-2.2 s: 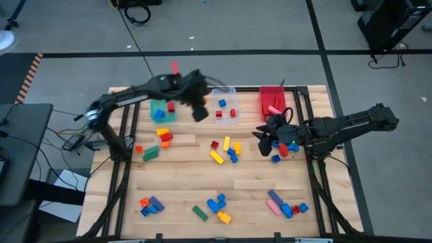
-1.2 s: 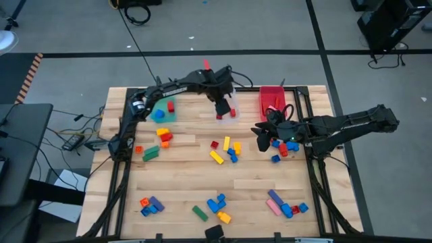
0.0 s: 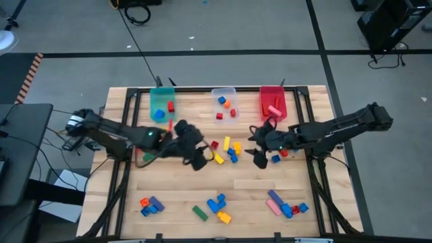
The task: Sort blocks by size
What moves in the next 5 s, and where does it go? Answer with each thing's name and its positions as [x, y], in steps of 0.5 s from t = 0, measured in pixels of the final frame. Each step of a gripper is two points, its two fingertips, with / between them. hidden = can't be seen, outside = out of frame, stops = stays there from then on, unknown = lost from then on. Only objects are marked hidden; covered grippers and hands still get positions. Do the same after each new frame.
blue cube: [275, 159] hidden [275, 159] hidden hidden hidden hidden hidden hidden [227, 115] [227, 115]
robot's left gripper: [204, 137]/[209, 145] [196, 147]/[200, 155] [191, 155]/[195, 164] [188, 162]/[189, 172] [189, 164]/[190, 173] [189, 164]/[190, 173] [190, 161]/[190, 171] [190, 160]/[191, 169] [190, 160]/[191, 170] [191, 157]/[193, 166] [183, 166]/[183, 174]
robot's right gripper: [245, 152]/[248, 141] [253, 160]/[258, 148] [266, 159]/[276, 153] [269, 161]/[281, 158] [269, 161]/[280, 158] [270, 160]/[276, 158] [251, 142]/[256, 139] [225, 113]/[229, 109] [223, 113]/[228, 107] [227, 116]/[235, 108] [244, 143]/[254, 136]

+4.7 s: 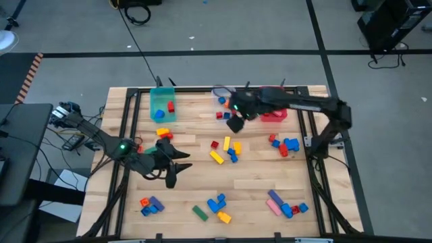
robot's left gripper: [190, 156]/[192, 164] [176, 174]/[176, 182] [167, 193]/[166, 201] [157, 204]/[156, 212] [156, 205]/[154, 213] [155, 206]/[153, 214] [155, 206]/[153, 213] [164, 213]/[163, 218] [197, 190]/[199, 194] [214, 138]/[217, 141] [226, 102]/[228, 105]
robot's right gripper: [235, 121]/[245, 113] [249, 160]/[259, 154] [261, 182]/[269, 175] [264, 187]/[272, 179] [264, 186]/[271, 178] [263, 185]/[270, 177] [263, 185]/[270, 177] [264, 188]/[271, 180] [267, 204]/[271, 196] [267, 186]/[272, 181] [263, 165]/[268, 162]

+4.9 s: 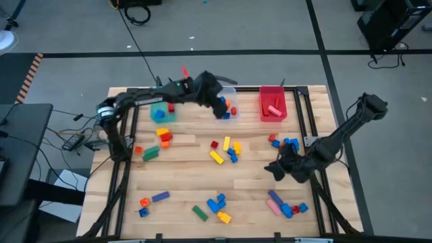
robot's left gripper: [223, 103]/[226, 106] [226, 101]/[229, 105] [225, 101]/[229, 105] [231, 119]/[234, 125] [225, 152]/[228, 158] [215, 170]/[219, 176] stops
robot's right gripper: [264, 168]/[269, 165] [262, 160]/[267, 157] [262, 161]/[266, 157] [264, 170]/[267, 166] [275, 186]/[276, 183] [284, 204]/[285, 201] [287, 207]/[288, 204] [279, 200]/[282, 196] [274, 201]/[278, 193] [274, 201]/[277, 194] [275, 196]/[278, 188]

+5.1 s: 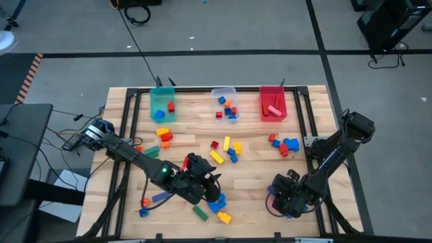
long purple block: [274, 192] hidden hidden [272, 179] [263, 136] hidden hidden hidden hidden hidden [264, 110]
robot's left gripper: [217, 168]/[221, 174] [217, 168]/[221, 174] [217, 168]/[221, 175] [220, 169]/[223, 176] [215, 155]/[217, 162] [195, 138]/[197, 144] [186, 131]/[188, 137] stops
robot's right gripper: [274, 194]/[278, 187] [273, 195]/[277, 187] [275, 191]/[277, 187] [268, 179]/[270, 175] [258, 136]/[262, 133] [265, 101]/[269, 100] [264, 104]/[270, 103] [260, 103]/[267, 101] [251, 121]/[255, 115] [244, 148]/[245, 135] [238, 156]/[237, 143]

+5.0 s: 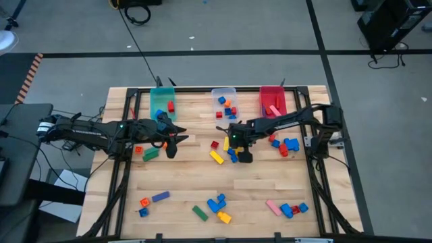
yellow studded block: [237, 148] [238, 143] [229, 111] [217, 106] [215, 107] [215, 107] [214, 108] [214, 109] [194, 97] [172, 92] [165, 99]
robot's left gripper: [187, 130]/[189, 136] [187, 129]/[189, 135] [190, 117]/[193, 124] [204, 107]/[207, 115] [206, 101]/[212, 111] [208, 101]/[215, 115] [213, 102]/[220, 115] [215, 105]/[218, 112] [200, 93]/[205, 99] [166, 93]/[172, 96] [166, 102]/[171, 104]
robot's right gripper: [238, 156]/[237, 143] [236, 150]/[237, 139] [224, 118]/[227, 110] [214, 109]/[213, 107] [213, 112]/[211, 109] [213, 111]/[211, 109] [212, 113]/[211, 110] [212, 113]/[211, 110] [214, 108]/[215, 104] [223, 119]/[230, 114] [222, 125]/[228, 119]

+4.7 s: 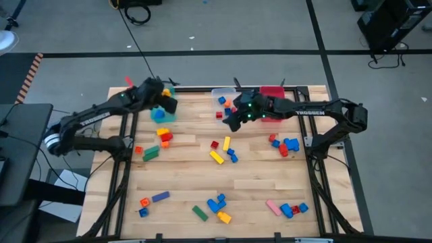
yellow studded block: [166, 93] [164, 102] [164, 109] [166, 113] stops
robot's left gripper: [165, 96]/[170, 98] [164, 104]/[170, 106] [163, 103]/[169, 105] [167, 98]/[173, 101] [180, 109]/[186, 113] [196, 135]/[200, 142] [212, 171]/[211, 180] [224, 182]/[222, 190] [226, 179]/[223, 190] [218, 189]/[212, 199] [218, 202]/[211, 212]
robot's right gripper: [222, 121]/[229, 116] [222, 128]/[228, 122] [222, 128]/[228, 121] [223, 128]/[229, 122] [244, 133]/[251, 125] [259, 139]/[265, 131] [261, 146]/[266, 137] [262, 152]/[266, 142] [262, 155]/[266, 145] stops

